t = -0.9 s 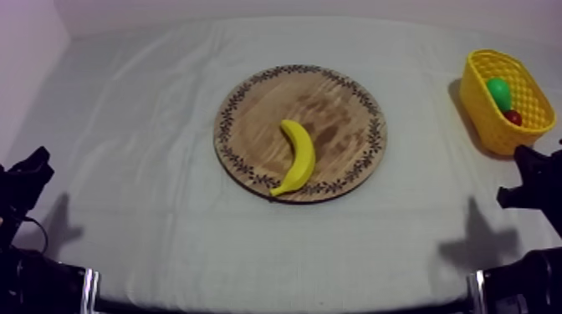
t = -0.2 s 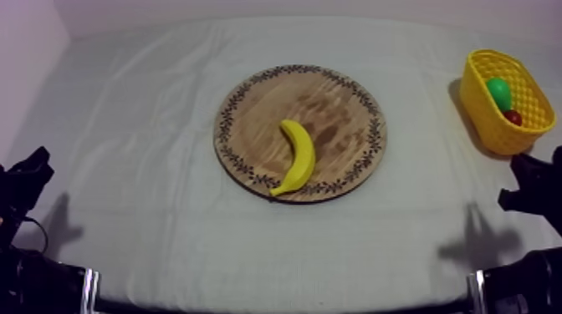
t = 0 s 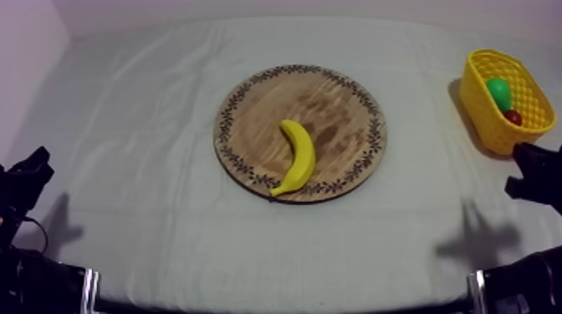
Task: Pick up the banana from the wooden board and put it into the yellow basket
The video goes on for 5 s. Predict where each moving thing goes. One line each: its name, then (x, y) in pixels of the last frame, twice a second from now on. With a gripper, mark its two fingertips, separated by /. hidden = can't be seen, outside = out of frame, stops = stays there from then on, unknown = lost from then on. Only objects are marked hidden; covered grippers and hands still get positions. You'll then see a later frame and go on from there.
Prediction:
yellow banana: (301, 159) (301, 159) (301, 159) (301, 159) (301, 159) (301, 159) (303, 158) (315, 150) (361, 117) (447, 72) (511, 60)
robot's right gripper: (523, 157)/(531, 155) (502, 58)/(510, 57) (386, 60)/(396, 58) (335, 136)/(377, 118) (312, 146)/(373, 115) (300, 155)/(356, 128) (293, 173)/(341, 143) (306, 152)/(326, 140) (361, 110)/(384, 99) (452, 57)/(473, 53) (515, 66)/(534, 67)

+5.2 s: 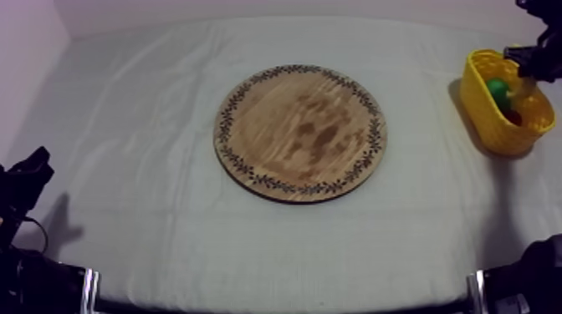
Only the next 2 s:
yellow banana: (523, 75) (523, 95) (521, 103) (518, 109) (515, 114)
robot's right gripper: (521, 79)/(540, 81) (511, 92)/(543, 93) (533, 98)/(538, 98) (523, 154)/(524, 154) (517, 173)/(517, 173)

